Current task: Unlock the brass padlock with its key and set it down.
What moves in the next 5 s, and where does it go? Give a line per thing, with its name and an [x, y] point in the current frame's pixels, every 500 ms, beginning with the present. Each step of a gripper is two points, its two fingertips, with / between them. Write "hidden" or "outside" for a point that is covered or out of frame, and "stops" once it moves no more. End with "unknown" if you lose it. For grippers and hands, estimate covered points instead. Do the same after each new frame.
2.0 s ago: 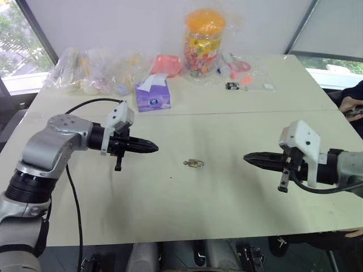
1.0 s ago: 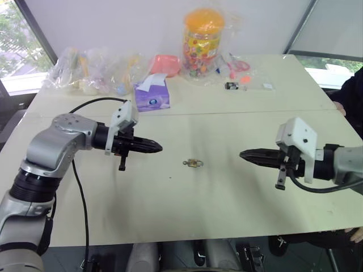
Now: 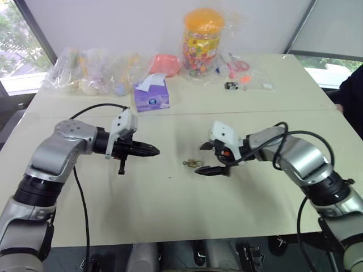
brass padlock: [195, 163] [193, 163] [192, 162] [210, 122] [205, 118] [200, 120] [199, 121] [201, 123] [201, 124] [199, 125] [197, 125]
small metal key: [185, 163] [184, 163] [184, 161] [201, 121] [194, 118] [189, 120] [188, 122] [190, 124] [191, 124] hidden [185, 125]
left gripper: [159, 151]/[159, 153] [158, 152]/[158, 154] [158, 152]/[158, 154] [170, 143]/[170, 144] [181, 122]/[185, 133] [187, 118]/[192, 130] [191, 122]/[192, 124] [193, 124]/[193, 126] [194, 123]/[194, 126] [191, 122]/[193, 128] [189, 121]/[195, 132]
right gripper: [199, 149]/[194, 172] [193, 152]/[188, 172] [191, 157]/[190, 166] [206, 118]/[207, 126] [202, 112]/[202, 124] [197, 113]/[197, 125] [196, 115]/[196, 127] [197, 117]/[197, 129] [198, 119]/[198, 130] [195, 119]/[195, 131] [193, 119]/[193, 131]

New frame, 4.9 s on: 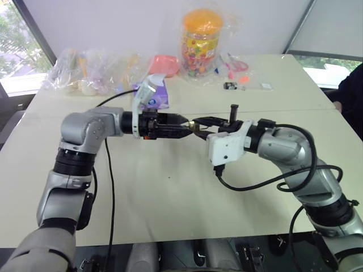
brass padlock: [197, 126] [196, 121] [196, 125] [196, 125] [197, 125] [195, 125] [193, 123] [194, 124] [196, 132] [199, 144] [202, 156]
left gripper: [189, 121]/[193, 131] [191, 123]/[199, 134] [192, 119]/[195, 122] [195, 119]/[199, 127] [195, 121]/[198, 127] [192, 122]/[195, 127] [190, 120]/[194, 125] [192, 120]/[195, 126] [195, 128]/[198, 132] [198, 140]/[200, 142] [201, 152]/[203, 152]
right gripper: [193, 120]/[193, 132] [192, 115]/[193, 127] [193, 118]/[193, 130] [193, 118]/[193, 131] [194, 114]/[194, 139] [205, 109]/[200, 143] [201, 117]/[199, 126] [199, 122]/[199, 124] [207, 130]/[207, 132] [216, 140]/[216, 141] [226, 149]/[226, 151]

